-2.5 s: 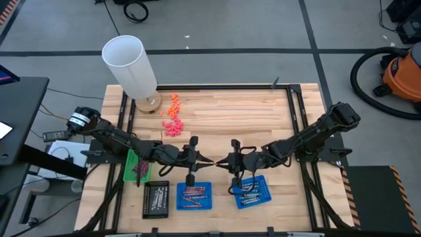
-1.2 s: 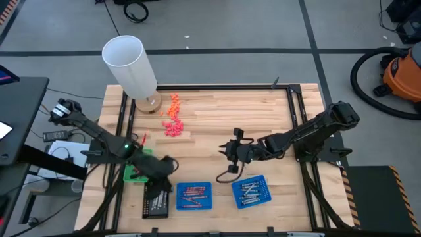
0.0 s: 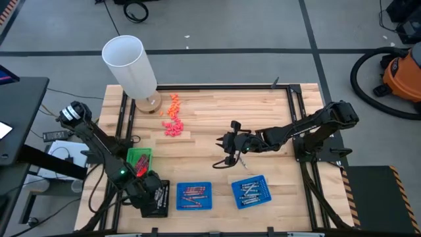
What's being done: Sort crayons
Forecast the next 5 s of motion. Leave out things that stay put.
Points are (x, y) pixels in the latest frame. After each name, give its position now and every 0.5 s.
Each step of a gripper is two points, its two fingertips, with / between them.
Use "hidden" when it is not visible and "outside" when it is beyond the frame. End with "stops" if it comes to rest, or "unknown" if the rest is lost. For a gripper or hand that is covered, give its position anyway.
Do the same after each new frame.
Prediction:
white crayon: (242, 162) (242, 162) (242, 162) hidden hidden hidden hidden hidden (211, 159) stops
robot's left gripper: (154, 199)/(155, 201) (162, 200)/(162, 206) (173, 191)/(172, 197) (182, 182)/(181, 189) (190, 167)/(189, 173) (193, 162)/(193, 168) (194, 161)/(194, 167) (199, 160)/(199, 166) (208, 163)/(209, 169) (216, 159)/(216, 166) (218, 161)/(218, 167)
robot's right gripper: (216, 143)/(217, 140) (219, 147)/(219, 144) (230, 152)/(231, 149) (237, 155)/(239, 153) (239, 159)/(240, 157) (239, 160)/(240, 158) (239, 158)/(239, 158) (228, 154)/(229, 154) (214, 160)/(214, 159) (210, 164)/(210, 163) (210, 164)/(210, 163)

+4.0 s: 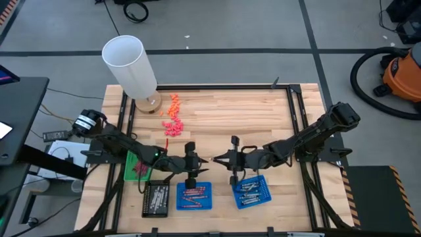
white crayon: (211, 159) (212, 160) (212, 160) (213, 161) (194, 182) hidden hidden hidden (157, 197) stops
robot's left gripper: (208, 163)/(209, 169) (216, 159)/(216, 166) (218, 161)/(218, 167) (218, 162)/(218, 163) (207, 168)/(207, 169) (170, 205)/(170, 207) (158, 202)/(159, 204) (157, 201)/(158, 204) (162, 190)/(163, 197) (166, 150)/(167, 159) (165, 130)/(167, 137)
robot's right gripper: (214, 160)/(214, 159) (210, 164)/(210, 163) (210, 164)/(210, 163) (210, 163)/(210, 161) (212, 165)/(212, 160) (211, 159)/(211, 154) (206, 153)/(206, 148) (205, 151)/(205, 146) (220, 145)/(220, 140) (249, 126)/(249, 123) (262, 123)/(262, 120)

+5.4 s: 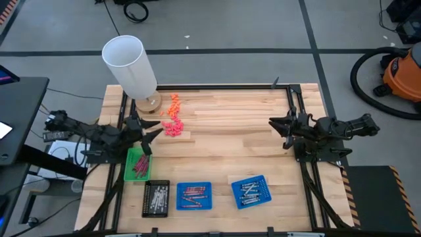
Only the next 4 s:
robot's right gripper: (268, 122)/(269, 119) (266, 120)/(267, 118) (272, 111)/(274, 109) stops

